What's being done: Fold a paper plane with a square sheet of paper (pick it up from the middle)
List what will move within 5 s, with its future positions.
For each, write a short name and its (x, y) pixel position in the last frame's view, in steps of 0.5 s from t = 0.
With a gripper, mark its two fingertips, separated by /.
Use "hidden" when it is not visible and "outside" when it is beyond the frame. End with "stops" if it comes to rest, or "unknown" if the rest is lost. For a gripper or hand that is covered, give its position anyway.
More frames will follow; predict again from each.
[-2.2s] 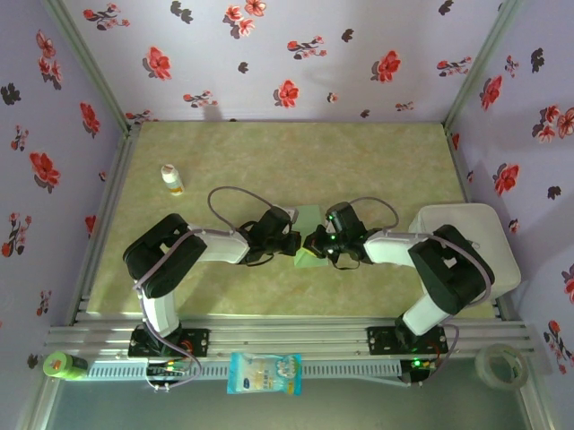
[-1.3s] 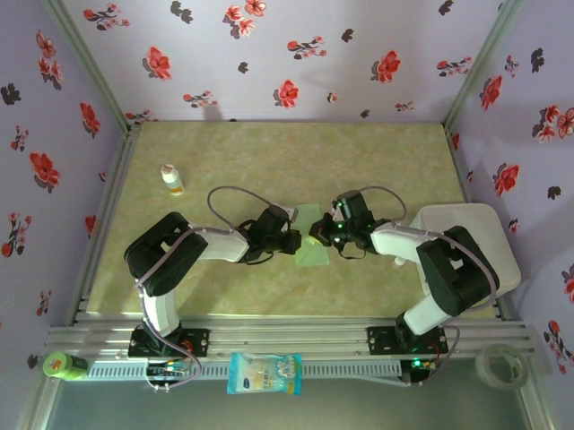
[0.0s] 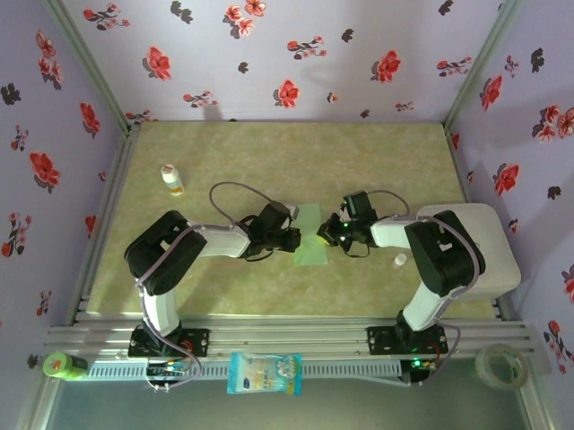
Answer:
robot's left gripper: (298, 239)/(298, 239) (297, 239)/(297, 239) (297, 239)/(298, 239) (294, 238)/(299, 239) (300, 233)/(300, 233) (309, 253)/(309, 253) (308, 256)/(308, 256) (305, 258)/(305, 258) (299, 259)/(299, 259) (293, 263)/(293, 263) (299, 250)/(299, 250)

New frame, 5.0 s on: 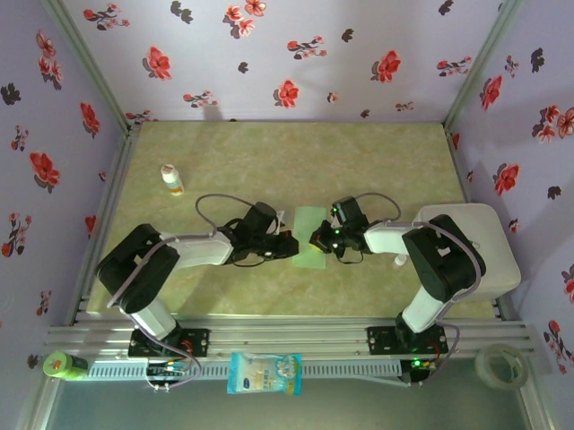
robot's left gripper: (299, 250)/(299, 250) (297, 260)/(297, 260) (287, 267)/(287, 267) (305, 244)/(305, 244) (304, 252)/(304, 252) (304, 252)/(304, 252) (304, 251)/(304, 251) (303, 252)/(303, 252) (302, 256)/(302, 256) (302, 256)/(302, 256) (308, 251)/(308, 251)
robot's right gripper: (312, 243)/(312, 243) (312, 243)/(312, 243) (312, 243)/(312, 243) (313, 243)/(313, 243) (316, 243)/(316, 243) (312, 245)/(312, 245) (322, 238)/(322, 238) (334, 233)/(334, 233) (316, 244)/(316, 244) stops

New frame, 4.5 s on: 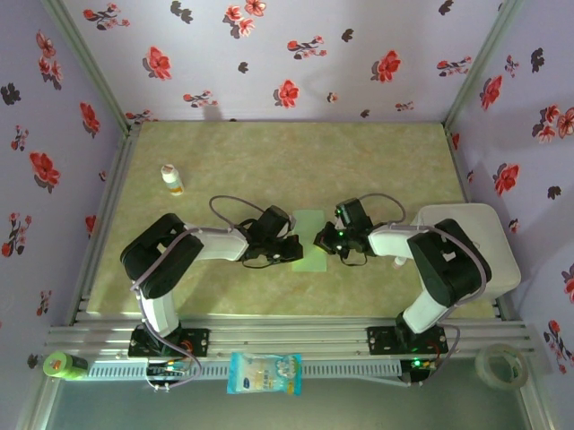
robot's left gripper: (302, 256)/(302, 256) (308, 251)/(308, 251) (311, 255)/(311, 255) (302, 263)/(303, 263) (289, 272)/(289, 272) (297, 234)/(297, 234) (306, 240)/(306, 240) (302, 246)/(302, 246) stops
robot's right gripper: (316, 244)/(316, 244) (318, 242)/(318, 242) (318, 242)/(318, 243) (318, 243)/(318, 243) (317, 243)/(317, 243) (321, 226)/(323, 228) (328, 252)/(333, 256) (321, 263)/(329, 268) (316, 256)/(323, 261) (310, 242)/(320, 249) (314, 236)/(320, 242)

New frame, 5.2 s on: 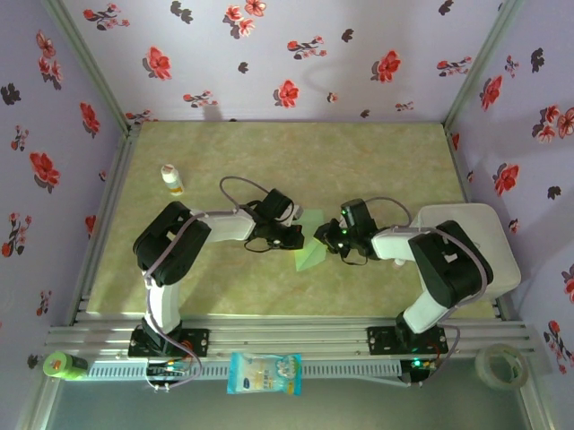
green paper: (310, 239) (311, 234) (319, 224) (326, 220) hidden hidden hidden (294, 240) stops
robot's left gripper: (302, 246)/(302, 246) (291, 236)/(296, 235) (255, 213)/(265, 210) (223, 209)/(250, 205) (208, 211)/(235, 204) (209, 211)/(233, 203) (215, 215)/(239, 206) (235, 224)/(253, 216) (247, 231)/(264, 222) (255, 238)/(271, 230) (271, 241)/(282, 236)
robot's right gripper: (316, 236)/(319, 240) (316, 235)/(317, 236) (322, 211)/(323, 212) (333, 212)/(333, 212) (325, 219)/(326, 218) (293, 235)/(296, 233) (288, 228)/(299, 229) (301, 233)/(303, 235) (299, 239)/(300, 240) stops

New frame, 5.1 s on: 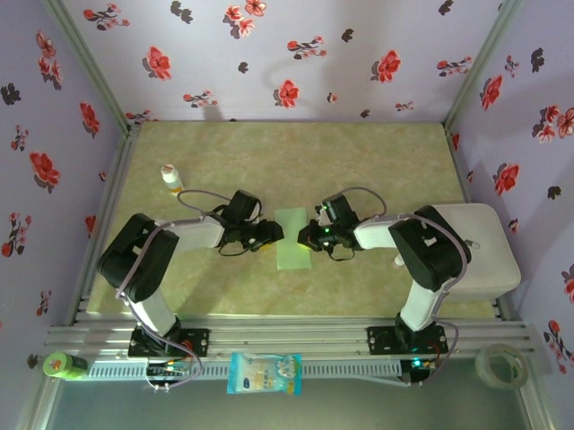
robot's left gripper: (272, 242)/(282, 237) (277, 243)/(284, 239) (279, 241)/(282, 239) (278, 237)/(278, 237) (277, 236)/(277, 236) (277, 236)/(277, 236) (277, 236)/(277, 236) (277, 235)/(277, 235) (277, 234)/(277, 234) (277, 235)/(277, 235) (264, 233)/(272, 227)
robot's right gripper: (298, 242)/(299, 242) (298, 242)/(299, 243) (298, 241)/(300, 242) (302, 236)/(308, 240) (305, 234)/(314, 234) (296, 247)/(305, 240) (282, 269)/(290, 255) (283, 263)/(291, 251) (281, 258)/(287, 249) (284, 254)/(285, 252) (284, 254)/(284, 253)

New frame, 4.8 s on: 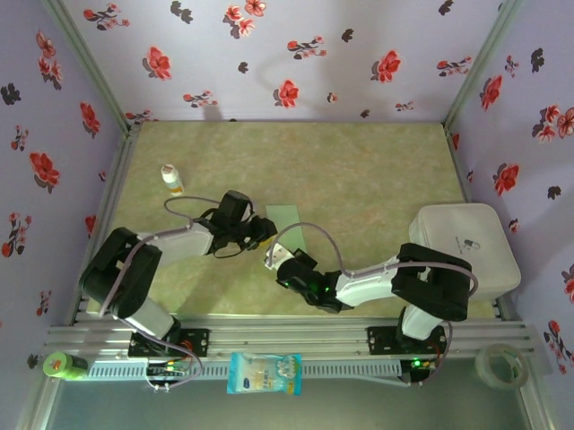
green paper: (286, 235) (281, 239) (279, 242) (279, 245) stops
robot's left gripper: (271, 237)/(276, 232) (262, 216)/(271, 212) (276, 223)/(279, 221) (278, 230)/(280, 229) stops
robot's right gripper: (284, 254)/(284, 254) (282, 263)/(282, 263) (282, 265)/(282, 265) (281, 263)/(281, 263) (286, 253)/(286, 253) stops

